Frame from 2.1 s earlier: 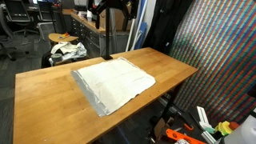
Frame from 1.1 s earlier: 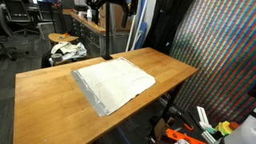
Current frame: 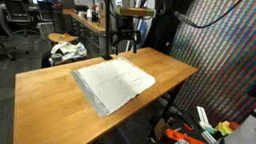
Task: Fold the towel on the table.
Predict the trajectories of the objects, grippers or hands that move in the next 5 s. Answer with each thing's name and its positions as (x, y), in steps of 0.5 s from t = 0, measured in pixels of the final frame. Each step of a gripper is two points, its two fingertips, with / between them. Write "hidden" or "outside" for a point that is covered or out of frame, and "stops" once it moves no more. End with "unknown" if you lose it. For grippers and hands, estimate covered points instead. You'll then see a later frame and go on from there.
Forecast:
gripper: (135, 53)/(118, 55) (143, 60)/(130, 61) (150, 72)/(138, 71) (155, 82)/(143, 81) (156, 81)/(143, 80) (154, 72)/(142, 73) (154, 75)/(142, 76) (156, 77)/(146, 77) (154, 78)/(147, 78) (149, 80)/(148, 80) (148, 77)/(147, 76)

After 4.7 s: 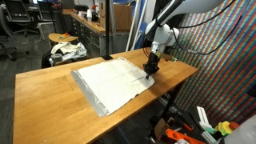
white towel: (114, 84) (114, 84) (114, 84) (114, 84) (114, 84) (114, 84) (113, 84) (113, 84) (112, 84) (109, 85) (107, 86)
gripper: (149, 79)/(147, 79) (147, 73)/(145, 73) (147, 72)/(143, 72) (155, 75)/(147, 77) (158, 79)/(149, 81) (152, 82)/(146, 81) (148, 82)/(147, 82) (147, 78)/(146, 78) (144, 79)/(143, 79) (133, 79)/(132, 79) (123, 84)/(121, 85)

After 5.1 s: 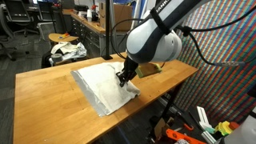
gripper: (123, 86)/(121, 86) (121, 95)/(119, 96) (115, 96)/(112, 98) (126, 88)/(115, 93) (133, 66)/(119, 67) (123, 59)/(109, 56) (124, 64)/(112, 63) (131, 66)/(120, 65) (128, 70)/(122, 70) (124, 70)/(123, 70) (121, 68)/(120, 68)

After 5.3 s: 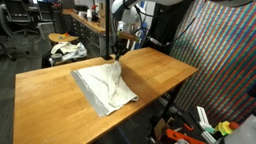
gripper: (118, 61)/(116, 61) (105, 61)/(103, 61) (85, 69)/(83, 68) (76, 66)/(74, 65) (74, 61)/(72, 60) (74, 59)/(73, 58) (69, 48)/(68, 47) (72, 51)/(72, 50) (78, 65)/(73, 61) (100, 65)/(86, 60) (120, 76)/(104, 75)

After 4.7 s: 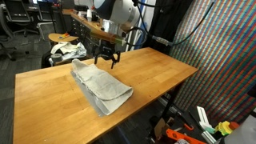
gripper: (111, 68)/(96, 64) (122, 81)/(106, 83) (118, 86)/(102, 90) (110, 89)/(93, 94) (106, 91)/(89, 96) (104, 94)/(91, 99) (102, 97)/(99, 98) (105, 92)/(103, 92) (112, 92)/(109, 93) (111, 96)/(109, 97) (107, 103)/(104, 103)

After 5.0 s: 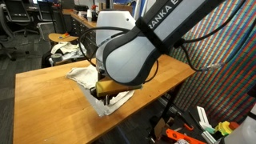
gripper: (107, 103)/(104, 103) (111, 94)/(99, 97) (118, 93)/(101, 98) (115, 96)/(103, 100) (111, 97)/(109, 98) (115, 98)/(112, 99) (109, 105)/(106, 105) (107, 103)/(99, 105) (120, 96)/(106, 103) (122, 99)/(110, 105) (117, 101)/(113, 103)

